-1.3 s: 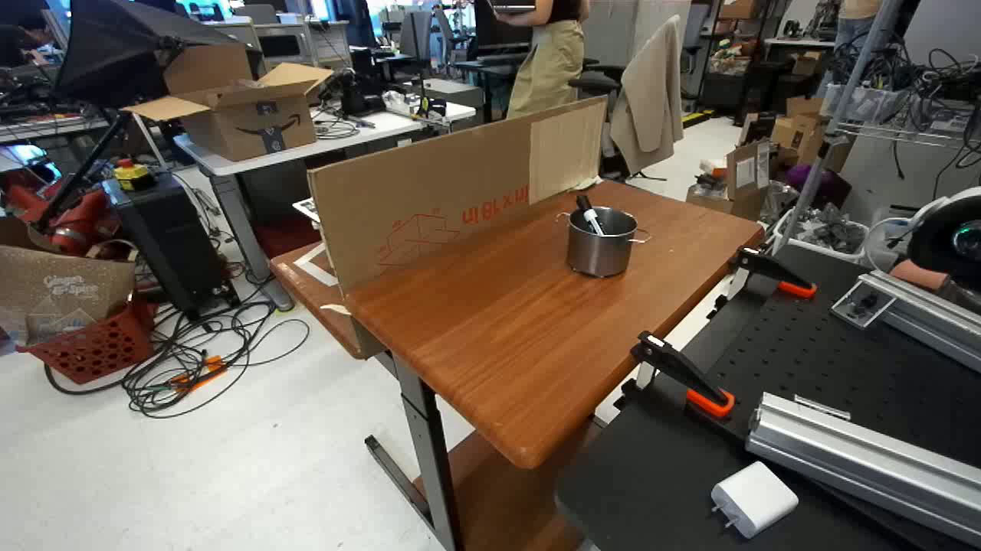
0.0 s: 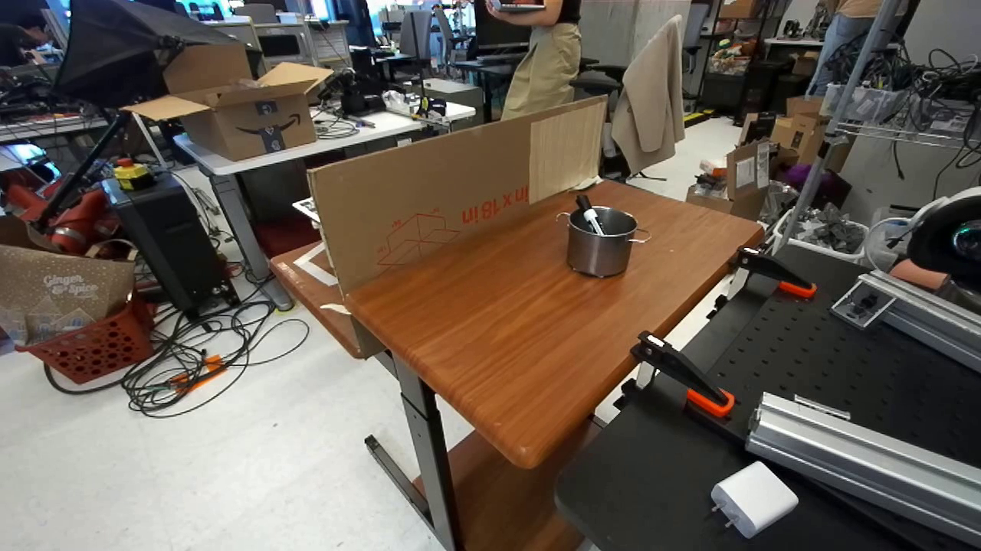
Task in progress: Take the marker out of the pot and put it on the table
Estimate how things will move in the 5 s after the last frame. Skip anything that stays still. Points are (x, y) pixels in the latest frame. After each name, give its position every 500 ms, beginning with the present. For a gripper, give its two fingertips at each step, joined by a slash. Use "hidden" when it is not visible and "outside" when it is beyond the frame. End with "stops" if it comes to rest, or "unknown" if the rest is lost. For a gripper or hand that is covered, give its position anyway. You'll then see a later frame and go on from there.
white marker with black cap: (593, 220) (593, 220) (593, 220) (593, 220) (593, 220) (594, 219) (598, 210) (609, 197) (621, 185) (628, 180) (622, 200)
gripper: outside (634, 61)/(583, 70) (618, 127)/(570, 138) (613, 169)/(567, 183) (604, 199)/(569, 211) (591, 201)/(581, 205) (593, 186)/(584, 189) (598, 152)/(589, 155) (623, 126)/(614, 128) (623, 152)/(614, 154) (613, 177)/(605, 179)

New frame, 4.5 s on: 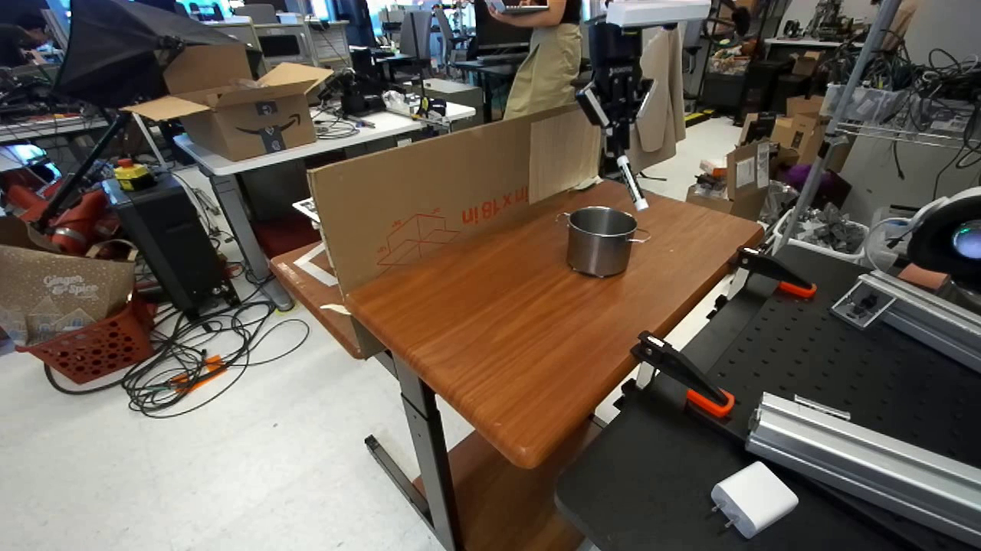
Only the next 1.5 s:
white marker with black cap: (628, 179) (622, 200) (618, 210) (616, 214)
gripper: (624, 149)/(615, 152) (613, 176)/(605, 178) (607, 196)/(599, 198) (605, 203)/(597, 206)

